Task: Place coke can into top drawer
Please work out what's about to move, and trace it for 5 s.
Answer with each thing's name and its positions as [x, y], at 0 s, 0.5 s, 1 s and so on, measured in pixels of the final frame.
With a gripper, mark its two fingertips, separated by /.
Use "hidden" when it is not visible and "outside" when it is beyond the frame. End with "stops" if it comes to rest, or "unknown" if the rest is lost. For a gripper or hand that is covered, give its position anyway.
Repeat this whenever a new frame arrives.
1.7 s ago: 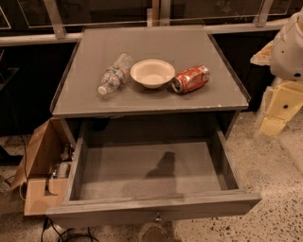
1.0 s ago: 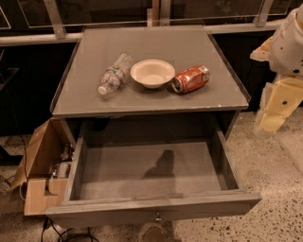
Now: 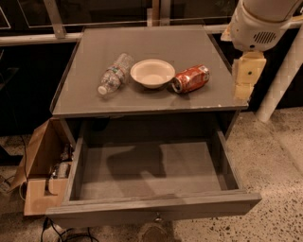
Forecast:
robot gripper: [240, 104]/[221, 39] [235, 98]/[217, 36] [230, 92]/[214, 33] [226, 87]/[209, 30] [223, 83]/[203, 30] [219, 80]/[198, 31] [215, 82]/[193, 34] [211, 86]/[188, 38] [209, 89]/[186, 42] [208, 91]/[184, 46] [208, 93]/[184, 49]

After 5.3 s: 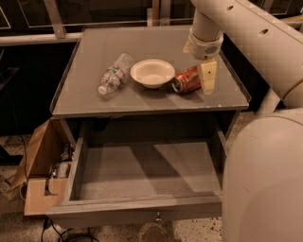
red coke can: [191, 79] [191, 79] [191, 79] [190, 79] [189, 79] [195, 80] [209, 81] [229, 82] [235, 78] [236, 76] [240, 82]
robot gripper: [208, 94]/[184, 51] [207, 94]/[183, 52] [203, 92]/[186, 60] [200, 87]/[189, 66] [199, 85]/[190, 68] [204, 86]/[195, 69] [218, 87]/[210, 70] [238, 90]/[231, 72] [245, 85]/[237, 68] [246, 84]/[238, 67] [250, 91]/[242, 72]

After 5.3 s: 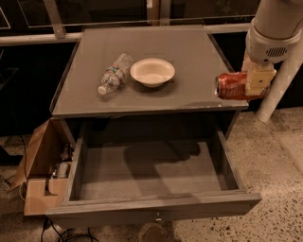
red coke can: [242, 86] [241, 93] [240, 101] [226, 117] [224, 118] [211, 135] [205, 145] [199, 155] [195, 160] [190, 166] [188, 170]
robot gripper: [252, 95]/[245, 76] [252, 103]/[244, 83] [251, 112]/[243, 91] [239, 127]/[231, 106] [237, 128]/[230, 107] [221, 145]/[216, 126] [214, 155]/[210, 136] [206, 165]/[204, 146] [201, 171]/[200, 152] [196, 176]/[196, 158] [194, 180]/[194, 162]

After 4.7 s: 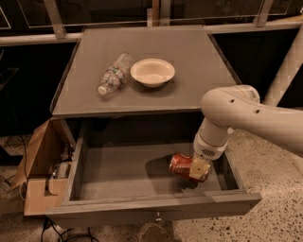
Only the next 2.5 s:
red coke can: [189, 168] [187, 171] [186, 174] [186, 176] stops
robot gripper: [195, 178]/[195, 160] [193, 181]/[194, 163] [191, 183]/[192, 166] [190, 185]/[192, 167] stops

